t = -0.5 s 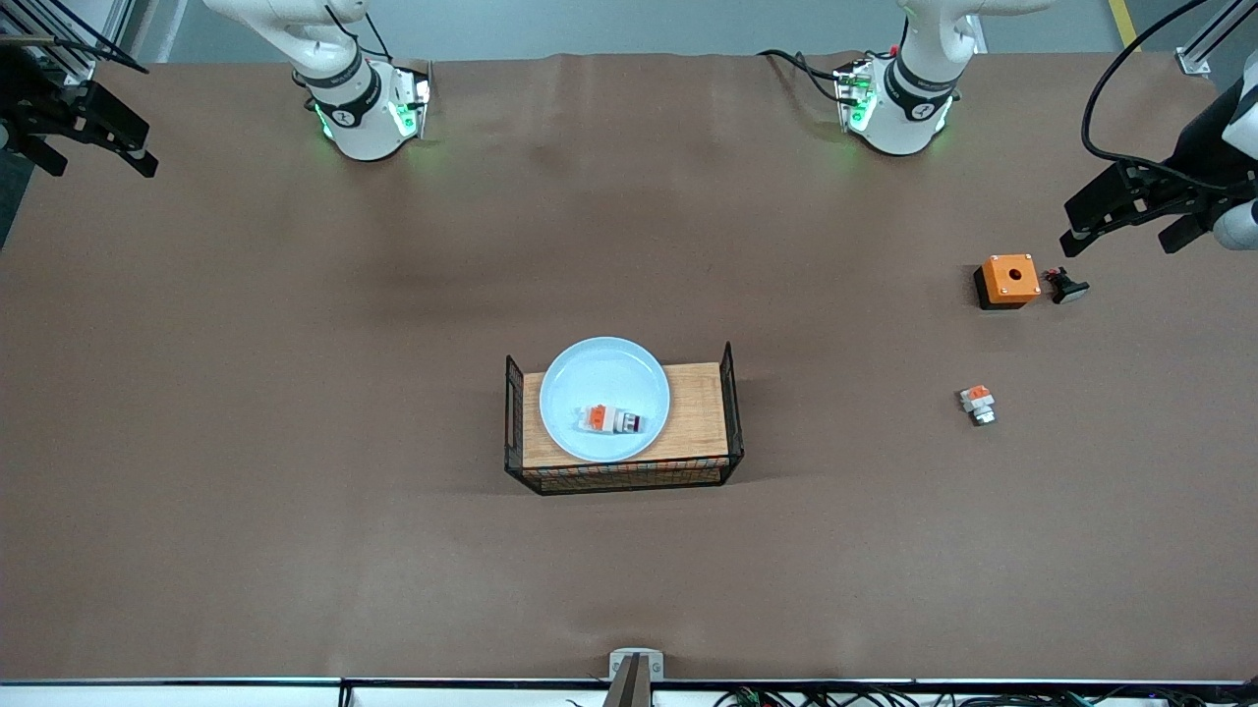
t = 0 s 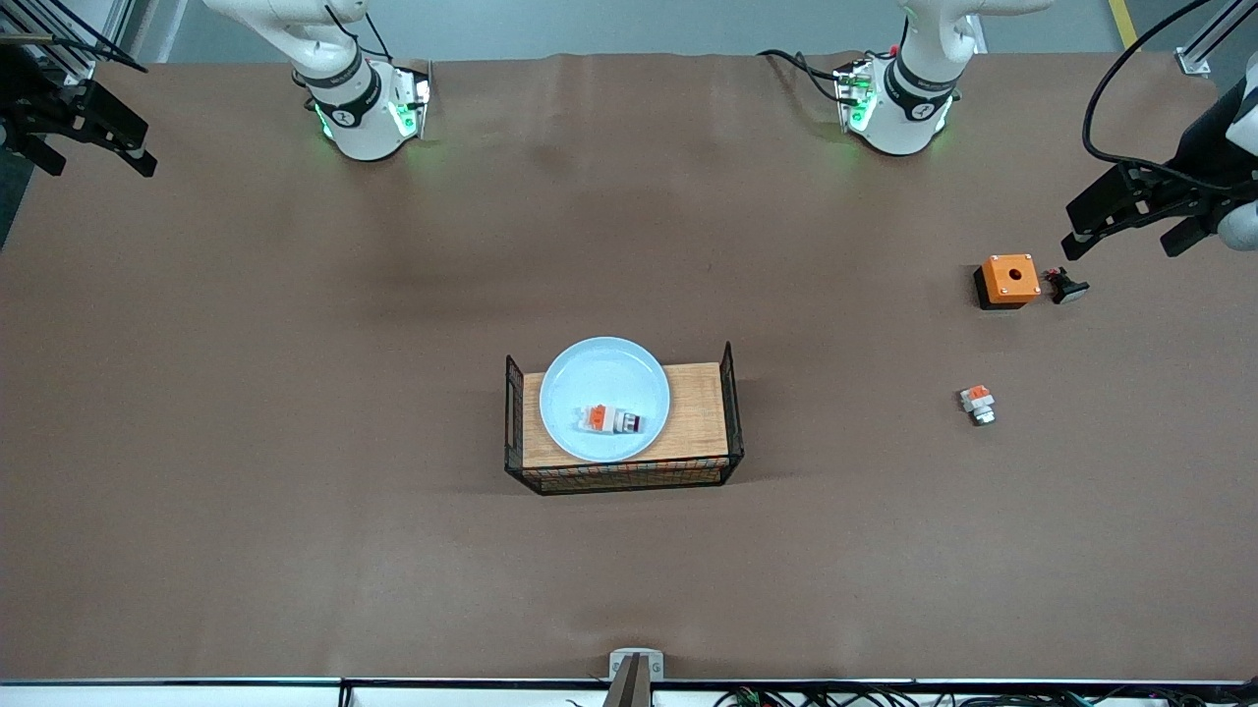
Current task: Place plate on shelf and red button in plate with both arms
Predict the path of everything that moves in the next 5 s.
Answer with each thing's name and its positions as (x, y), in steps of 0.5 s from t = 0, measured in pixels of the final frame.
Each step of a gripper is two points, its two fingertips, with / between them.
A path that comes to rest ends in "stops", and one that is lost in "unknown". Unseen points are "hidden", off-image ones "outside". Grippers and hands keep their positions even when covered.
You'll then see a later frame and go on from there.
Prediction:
robot's left gripper: (1070, 253)/(1160, 250) (1081, 267)/(1172, 264) (1072, 261)/(1164, 260) (1015, 249)/(1106, 254) (1013, 253)/(1103, 258) (1011, 251)/(1101, 256) (1007, 252)/(1096, 257) stops
robot's right gripper: (67, 170)/(152, 171) (67, 170)/(151, 171) (73, 172)/(157, 173) (89, 193)/(171, 191) (87, 199)/(170, 196) (91, 226)/(172, 223) (76, 235)/(159, 231) (85, 253)/(166, 250) (84, 253)/(166, 249) (91, 259)/(173, 253) (96, 260)/(179, 254)

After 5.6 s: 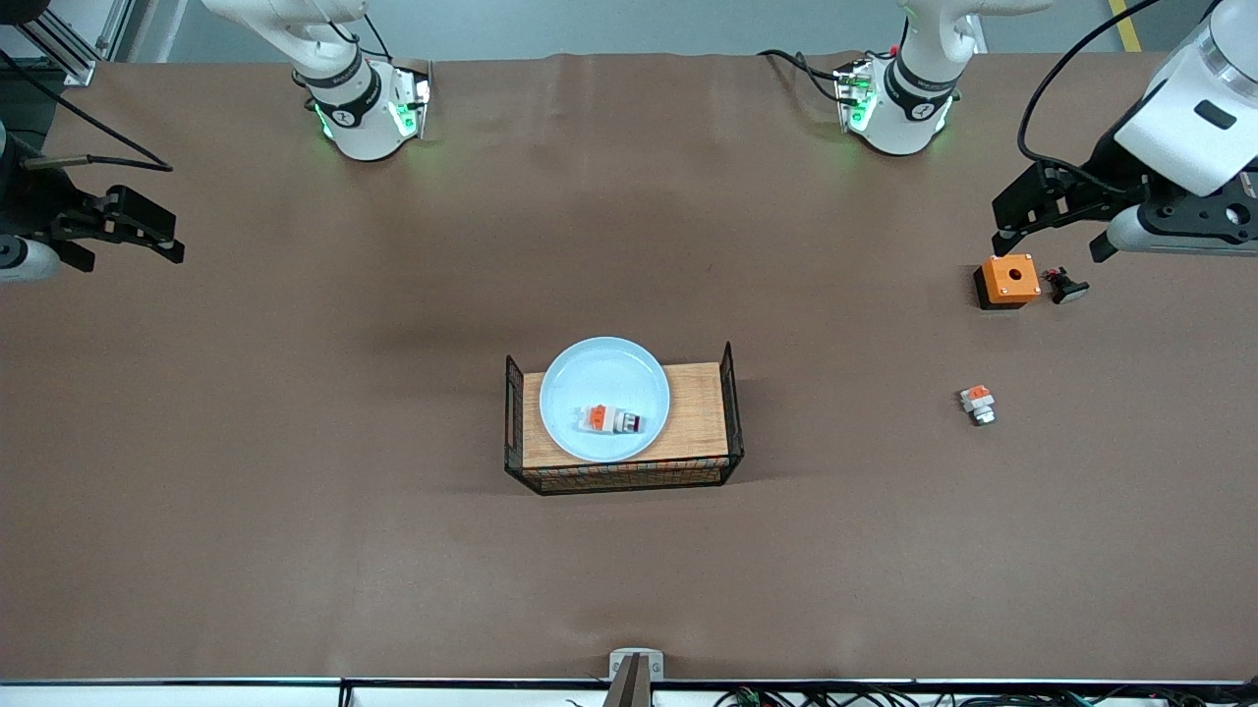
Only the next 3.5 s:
robot's left gripper: (999, 249)/(1088, 255) (1000, 250)/(1089, 255) (1012, 251)/(1102, 255) (1040, 276)/(1126, 274) (1065, 282)/(1149, 278) (1067, 279)/(1152, 274) (1084, 280)/(1170, 272) (1101, 275)/(1187, 265)

